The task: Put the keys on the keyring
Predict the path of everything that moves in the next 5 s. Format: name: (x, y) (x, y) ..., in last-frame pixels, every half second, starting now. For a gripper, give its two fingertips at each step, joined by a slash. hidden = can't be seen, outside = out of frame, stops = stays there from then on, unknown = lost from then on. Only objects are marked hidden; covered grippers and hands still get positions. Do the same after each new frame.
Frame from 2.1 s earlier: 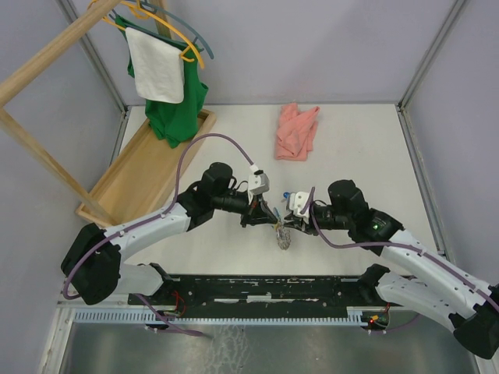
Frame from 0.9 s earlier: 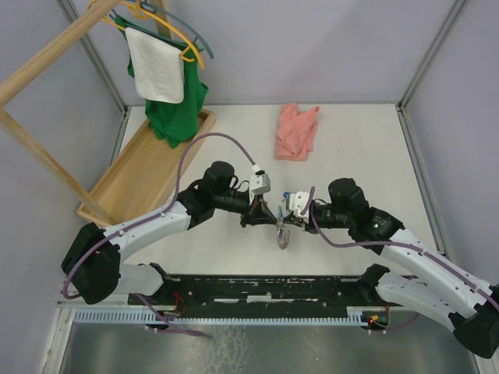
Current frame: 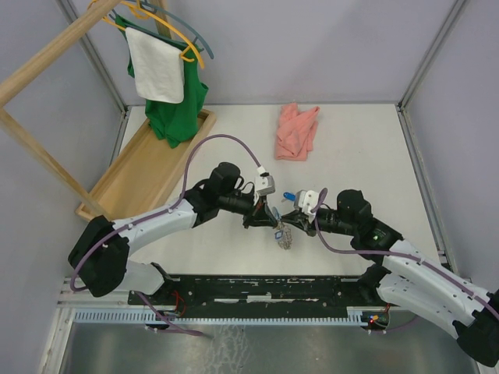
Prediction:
metal keyring with blue tag: (282, 233) (290, 221) (291, 215) (286, 216) (284, 217) (283, 217) (282, 217) (281, 224) (280, 231) stops
robot's left gripper: (277, 225)/(277, 225) (270, 218)/(272, 226) (286, 218)/(291, 232) (283, 214)/(293, 230) (281, 218)/(287, 226) (281, 224)/(281, 224) (278, 224)/(278, 224) (277, 231)/(277, 231) (276, 235)/(276, 235) stops
robot's right gripper: (281, 217)/(281, 217) (289, 209)/(289, 209) (292, 204)/(292, 204) (288, 202)/(288, 202) (288, 201)/(288, 201) (287, 200)/(290, 195) (285, 204)/(294, 194) (288, 225)/(289, 211) (282, 224)/(281, 213) (280, 220)/(280, 216) (282, 224)/(281, 217)

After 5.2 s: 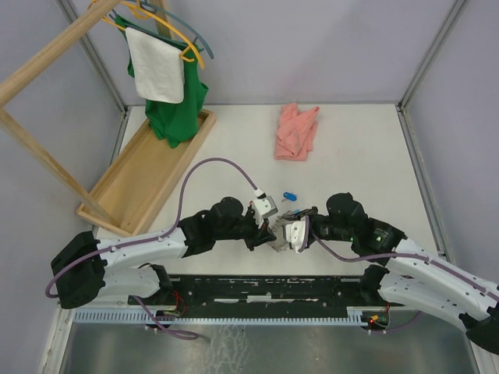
robot's left gripper: (276, 237)/(276, 237) (274, 237)/(274, 237) (272, 238)/(272, 238) (272, 234)/(272, 234) (268, 226)/(273, 239) (266, 220)/(269, 231) (273, 219)/(273, 224) (277, 221)/(277, 224) stops
robot's right gripper: (282, 225)/(282, 218) (281, 225)/(280, 218) (280, 222)/(279, 221) (281, 221)/(281, 221) (283, 215)/(283, 215) (281, 217)/(281, 217) stops

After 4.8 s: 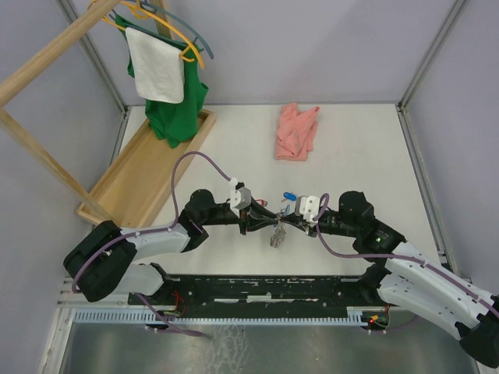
robot's left gripper: (278, 218)/(278, 221) (279, 221)/(279, 221) (277, 217)/(277, 217) (276, 213)/(276, 213) (273, 216)/(273, 216) (273, 219)/(273, 219) (273, 219)/(273, 219) (273, 219)/(273, 219) (266, 218)/(267, 225) (272, 212)/(273, 218) (272, 213)/(273, 219)
robot's right gripper: (280, 219)/(280, 219) (279, 219)/(279, 219) (286, 217)/(288, 209) (284, 220)/(286, 212) (278, 217)/(280, 209) (275, 220)/(276, 215) (275, 217)/(275, 216) (274, 216)/(274, 216) (277, 216)/(277, 216) stops

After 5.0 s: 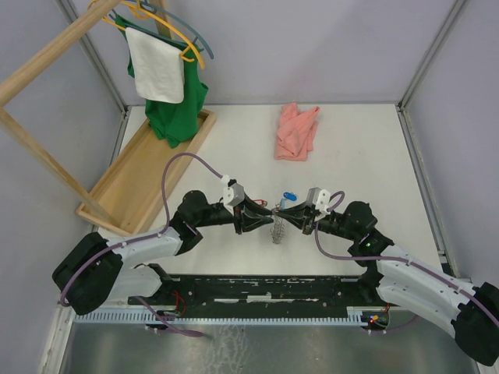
robot's right gripper: (276, 212)/(276, 212) (276, 214)/(276, 214) (275, 215)/(275, 215) (275, 216)/(275, 216) (275, 216)/(275, 216) (275, 217)/(275, 217) (274, 218)/(274, 218) (279, 220)/(280, 214) (280, 222)/(281, 212) (275, 221)/(275, 214) (274, 218)/(274, 218)

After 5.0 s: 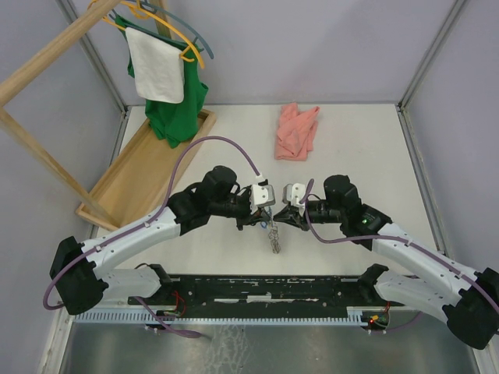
metal keyring with blue tag: (272, 232) (276, 230) (280, 229) stops
key with black tag: (253, 220) hidden hidden hidden hidden (249, 216) (248, 217) (243, 221) (239, 226) stops
robot's left gripper: (270, 219)/(270, 219) (261, 209)/(264, 219) (247, 209)/(256, 217) (248, 209)/(259, 213) (244, 214)/(258, 219) (221, 216)/(235, 220) (237, 206)/(250, 209) (251, 209)/(256, 210) (244, 215)/(244, 215) (235, 218)/(244, 220) (230, 217)/(244, 218)
robot's right gripper: (274, 218)/(274, 218) (282, 216)/(282, 216) (288, 214)/(288, 214) stops

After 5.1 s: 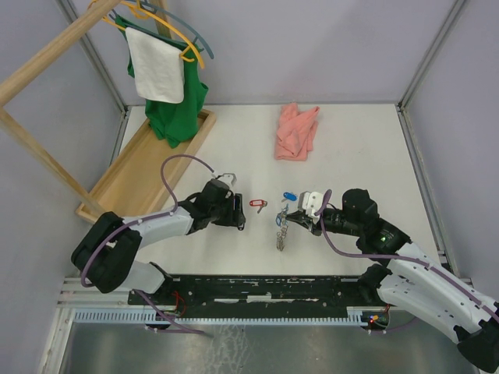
key with black tag: (240, 224) hidden (254, 228) (255, 228) (254, 232) (252, 232) (252, 232) (249, 230) (245, 226) (243, 222) (243, 222)
robot's left gripper: (231, 218)/(244, 220) (249, 227)/(261, 229) (245, 219)/(254, 222) (251, 215)/(261, 219) (250, 222)/(258, 226) (242, 220)/(251, 224) (243, 224)/(250, 229) (247, 226)/(250, 228) (234, 222)/(237, 222) (232, 219)/(237, 220) (227, 213)/(240, 215)

